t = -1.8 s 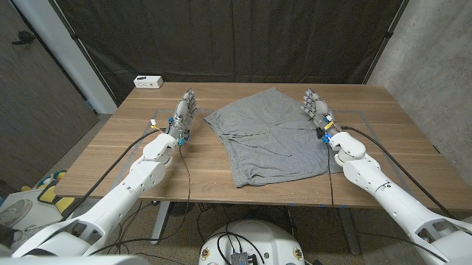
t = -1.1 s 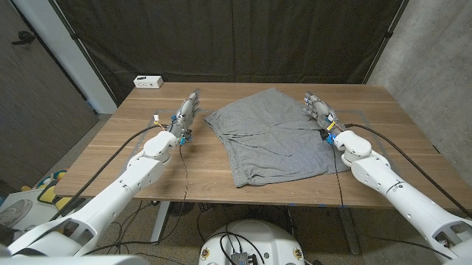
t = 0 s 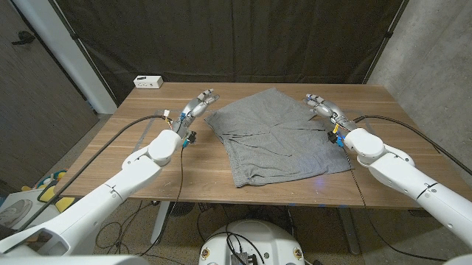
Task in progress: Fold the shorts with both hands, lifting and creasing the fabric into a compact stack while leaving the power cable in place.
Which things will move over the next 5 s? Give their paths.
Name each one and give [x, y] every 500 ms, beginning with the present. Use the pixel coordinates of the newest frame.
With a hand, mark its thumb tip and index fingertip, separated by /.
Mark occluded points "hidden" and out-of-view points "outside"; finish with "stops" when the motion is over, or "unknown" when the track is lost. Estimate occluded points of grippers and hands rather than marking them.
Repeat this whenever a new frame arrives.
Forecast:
left robot hand: [219, 96]/[212, 90] [224, 102]/[216, 92] [230, 108]/[221, 96] [236, 117]/[227, 101] [240, 124]/[231, 107] [242, 132]/[236, 113] [245, 139]/[240, 120] [247, 148]/[243, 129] [248, 156]/[245, 136] [248, 164]/[246, 142] [247, 170]/[246, 149]
right robot hand: [308, 109]/[306, 96] [308, 108]/[310, 98] [309, 111]/[315, 101] [313, 117]/[320, 105] [318, 123]/[324, 109] [324, 130]/[329, 113] [330, 137]/[333, 118] [335, 144]/[337, 124] [340, 151]/[341, 131] [343, 159]/[343, 138] [345, 166]/[344, 146]

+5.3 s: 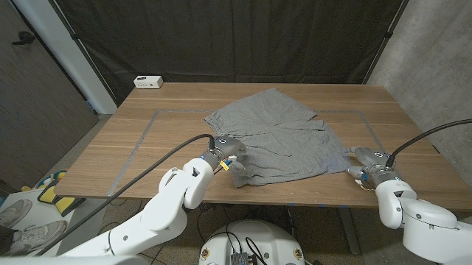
gray shorts: [274, 141] [274, 141] [274, 141] [274, 140] [273, 140] [273, 139] [272, 137] [271, 136] [269, 134] [265, 132] [262, 130]
left robot hand: [246, 174]/[246, 152] [244, 177]/[245, 157] [242, 180]/[245, 162] [240, 181]/[244, 166] [237, 176]/[241, 165] [234, 171]/[238, 162] [230, 165]/[234, 157] [225, 160]/[229, 153] [217, 155]/[221, 146] [206, 147]/[210, 139] [197, 139]/[201, 131]
right robot hand: [347, 170]/[344, 150] [345, 171]/[343, 153] [344, 171]/[341, 156] [342, 171]/[340, 159] [340, 170]/[338, 160] [338, 168]/[337, 161] [340, 167]/[337, 160] [340, 169]/[338, 161] [339, 166]/[338, 159] [336, 159]/[334, 153] [332, 151]/[329, 145]

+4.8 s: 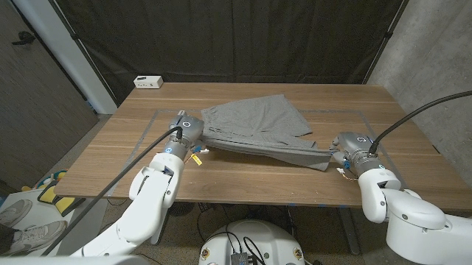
gray shorts: [263, 130] [261, 128] [258, 127] [256, 125] [255, 124] [254, 122] [252, 120] [249, 118] [243, 116] [237, 116] [236, 114]
left robot hand: [200, 142]/[204, 134] [194, 135]/[197, 127] [190, 128]/[194, 121] [189, 121]/[193, 113] [189, 115]/[193, 108] [190, 109]/[193, 102] [189, 104]/[192, 97] [186, 101]/[189, 93] [179, 97]/[182, 91] [177, 94]/[181, 88] [178, 93]/[181, 87]
right robot hand: [333, 155]/[331, 148] [329, 146]/[326, 139] [325, 138]/[322, 131] [320, 128]/[317, 121] [316, 119]/[313, 113] [311, 111]/[308, 105] [306, 104]/[303, 98] [302, 99]/[298, 93] [297, 96]/[294, 91] [291, 92]/[287, 86] [287, 88]/[283, 82]

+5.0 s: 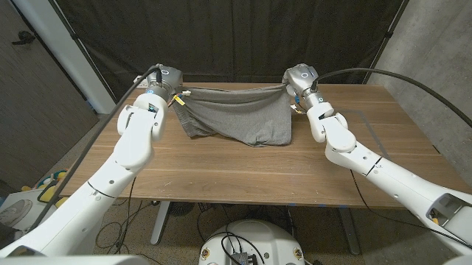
gray shorts: [236, 114] [234, 113] [232, 113] [230, 112] [228, 114] [227, 119] stops
left robot hand: [178, 93]/[181, 87] [177, 92]/[181, 86] [176, 93]/[179, 88] [174, 95]/[178, 88] [174, 97]/[178, 89] [176, 99]/[178, 87] [178, 100]/[179, 85] [181, 100]/[178, 83] [185, 98]/[176, 82] [189, 97]/[174, 82] [192, 102]/[176, 88]
right robot hand: [287, 88]/[283, 82] [282, 86]/[278, 80] [277, 84]/[273, 79] [272, 82]/[268, 77] [269, 83]/[264, 75] [270, 84]/[263, 71] [269, 84]/[264, 72] [265, 85]/[265, 74] [262, 86]/[263, 75] [259, 89]/[262, 78] [257, 94]/[260, 83]

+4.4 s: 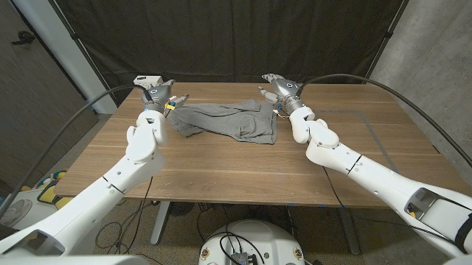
left robot hand: [188, 96]/[174, 81] [191, 101]/[175, 87] [194, 106]/[177, 92] [197, 111]/[178, 98] [196, 117]/[178, 103] [195, 123]/[179, 108] [192, 127]/[180, 112] [190, 129]/[181, 116] [187, 130]/[181, 119] [186, 129]/[181, 119] [185, 127]/[183, 118]
right robot hand: [259, 88]/[262, 77] [257, 93]/[260, 82] [255, 98]/[259, 87] [254, 104]/[257, 92] [252, 112]/[255, 100] [250, 120]/[253, 107] [250, 127]/[251, 115] [249, 132]/[248, 122] [249, 134]/[245, 126] stops

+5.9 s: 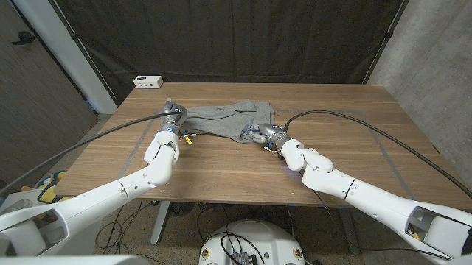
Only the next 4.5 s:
left robot hand: [184, 124]/[187, 114] [185, 125]/[184, 114] [185, 128]/[182, 117] [185, 129]/[182, 119] [186, 127]/[185, 119] [187, 126]/[189, 118] [187, 125]/[191, 117] [186, 121]/[190, 114] [187, 116]/[191, 110] [192, 111]/[196, 105]

